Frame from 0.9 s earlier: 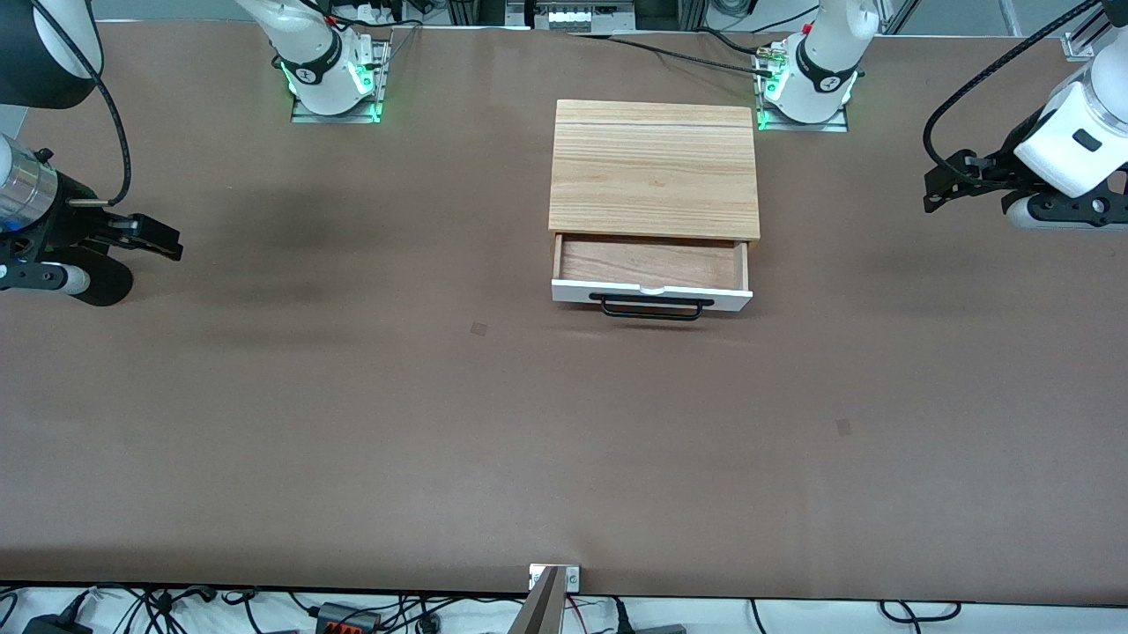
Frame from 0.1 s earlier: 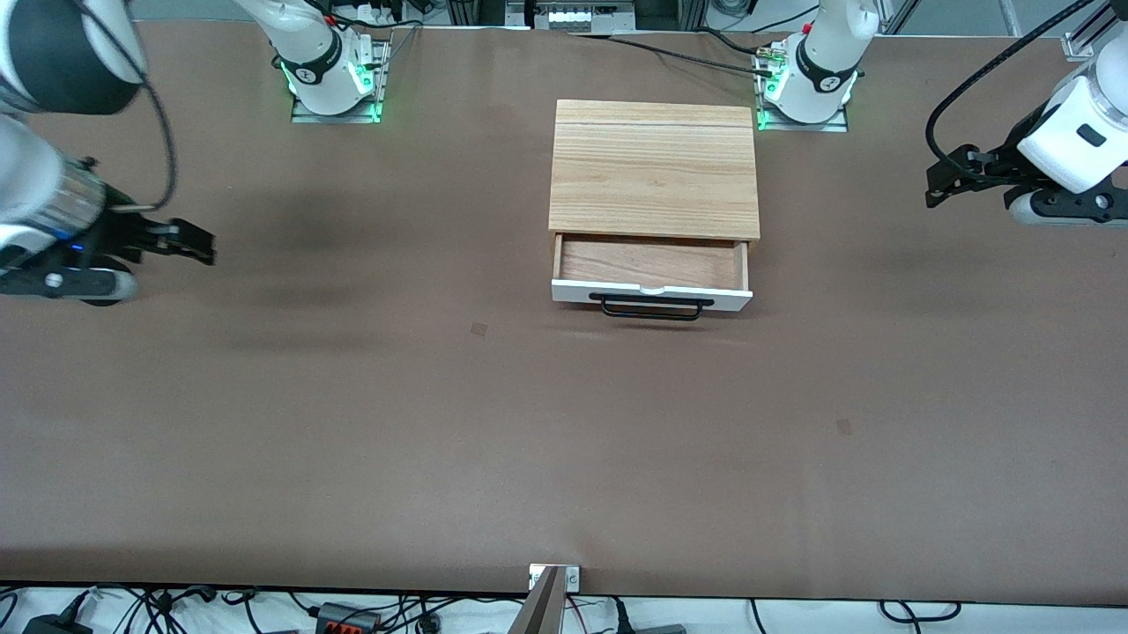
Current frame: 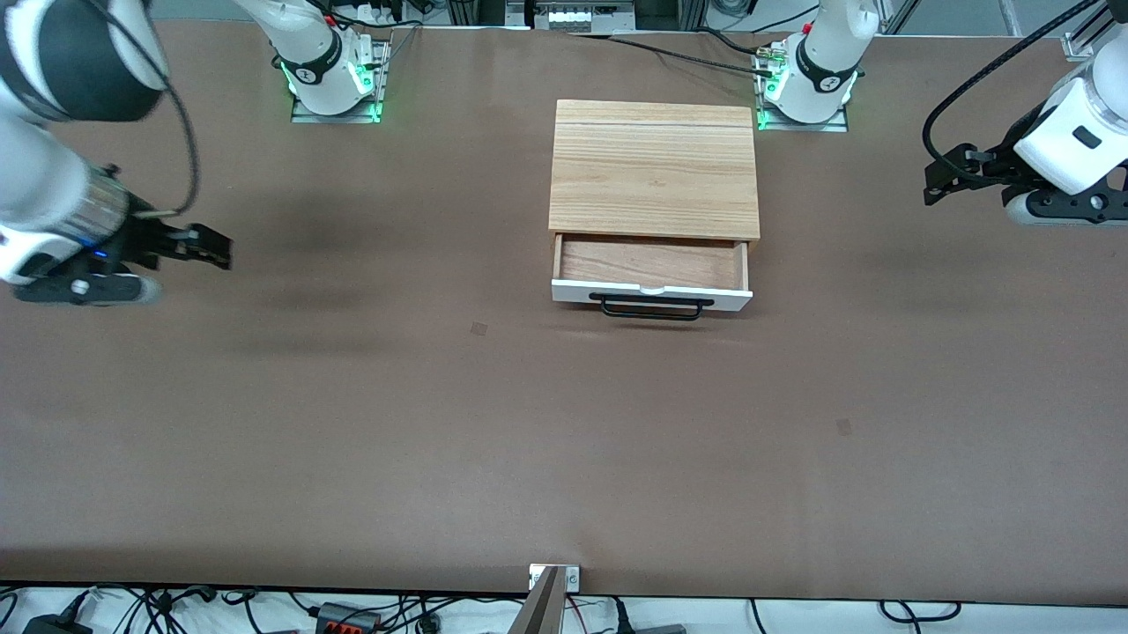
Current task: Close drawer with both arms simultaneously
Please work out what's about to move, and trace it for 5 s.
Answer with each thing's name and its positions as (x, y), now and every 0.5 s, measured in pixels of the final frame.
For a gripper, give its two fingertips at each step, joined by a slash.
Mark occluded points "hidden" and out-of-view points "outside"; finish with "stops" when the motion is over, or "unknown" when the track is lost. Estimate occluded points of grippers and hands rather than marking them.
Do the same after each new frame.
white-fronted wooden drawer with black handle: (650, 271) (650, 271) (650, 271) (650, 271) (650, 271) (650, 271) (650, 271) (650, 270) (650, 263) (650, 253) (650, 245)
robot's left gripper: (927, 199)/(999, 201) (919, 191)/(990, 193) (884, 180)/(949, 188) (818, 252)/(872, 264) (749, 308)/(796, 320) (702, 332)/(741, 346) (689, 315)/(725, 327) (694, 298)/(728, 310) (692, 291)/(727, 303) (691, 271)/(724, 284) (690, 262)/(722, 274)
robot's right gripper: (160, 264)/(226, 264) (270, 319)/(330, 312) (366, 338)/(411, 349) (478, 350)/(521, 360) (503, 340)/(548, 346) (528, 318)/(574, 321) (526, 302)/(572, 305) (529, 290)/(575, 294) (529, 283)/(575, 286) (534, 267)/(580, 269) (530, 250)/(577, 252)

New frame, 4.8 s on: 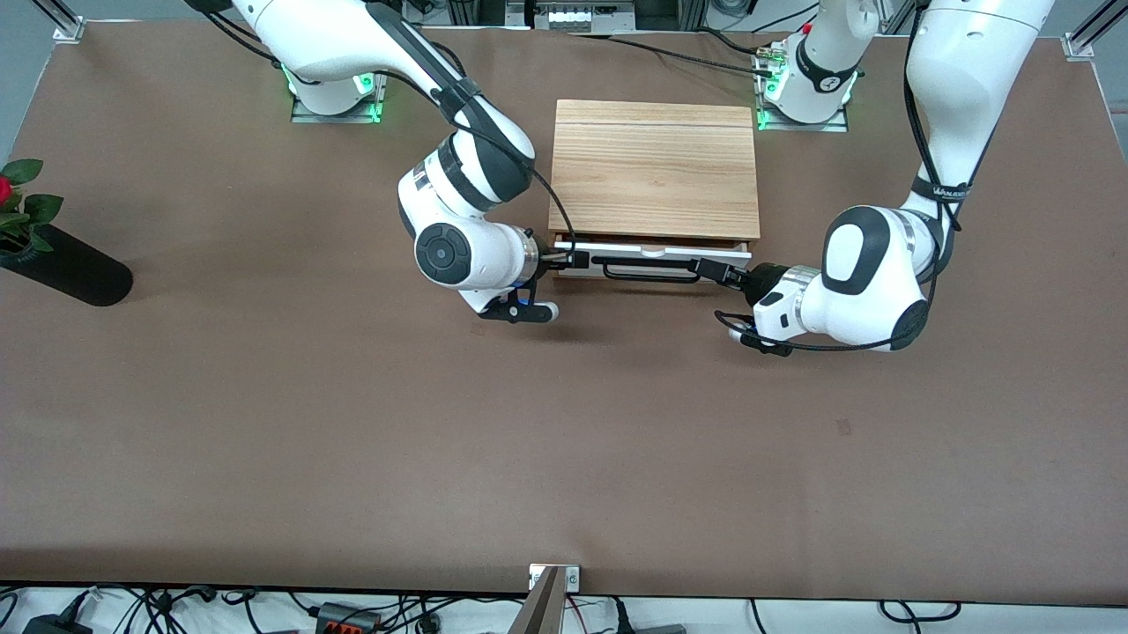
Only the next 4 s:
robot's left gripper: (690, 266)/(723, 278) (689, 252)/(722, 264) (690, 252)/(722, 264) (716, 268)/(748, 284) (814, 283)/(860, 304) (886, 272)/(947, 289) (942, 237)/(1020, 239) (930, 241)/(1002, 243) (939, 220)/(1011, 221)
robot's right gripper: (532, 258)/(579, 260) (526, 244)/(573, 245) (525, 248)/(573, 249) (475, 303)/(525, 309) (323, 327)/(386, 337) (220, 330)/(286, 351) (186, 331)/(249, 358) (136, 261)/(193, 286) (118, 239)/(174, 261)

